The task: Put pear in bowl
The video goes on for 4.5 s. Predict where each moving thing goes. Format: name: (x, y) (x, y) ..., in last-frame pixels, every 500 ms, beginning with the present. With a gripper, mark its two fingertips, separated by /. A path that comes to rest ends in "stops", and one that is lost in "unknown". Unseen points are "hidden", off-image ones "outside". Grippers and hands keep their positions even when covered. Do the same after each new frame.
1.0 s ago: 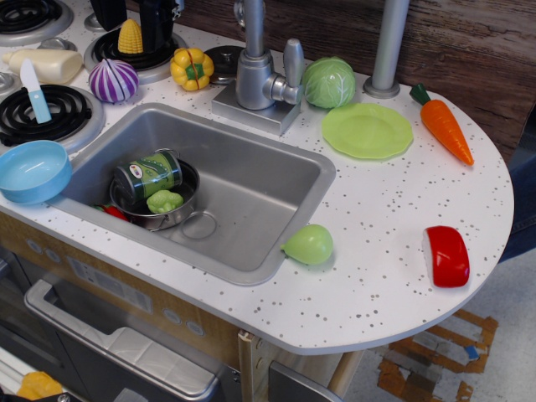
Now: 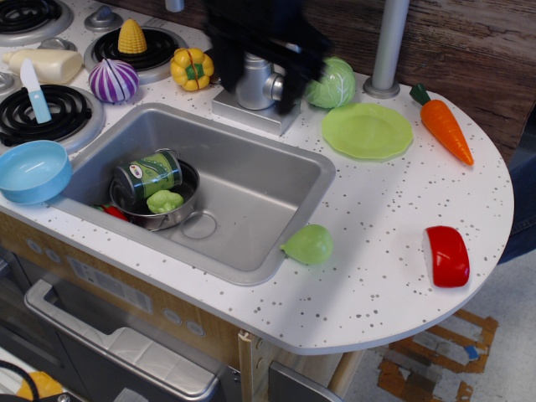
green toy pear: (309, 245) (309, 245) (309, 245) (309, 245) (309, 245) (309, 244) (307, 239) (202, 150) (63, 116) (35, 135)
black robot gripper: (229, 90)/(286, 112) (300, 158)/(362, 182) (298, 203)/(357, 228) (292, 210)/(351, 230) (279, 226)/(337, 245) (280, 245)/(337, 257) (281, 250)/(333, 259) (174, 158)/(230, 171) (38, 124)/(91, 137) (8, 145)/(59, 155)

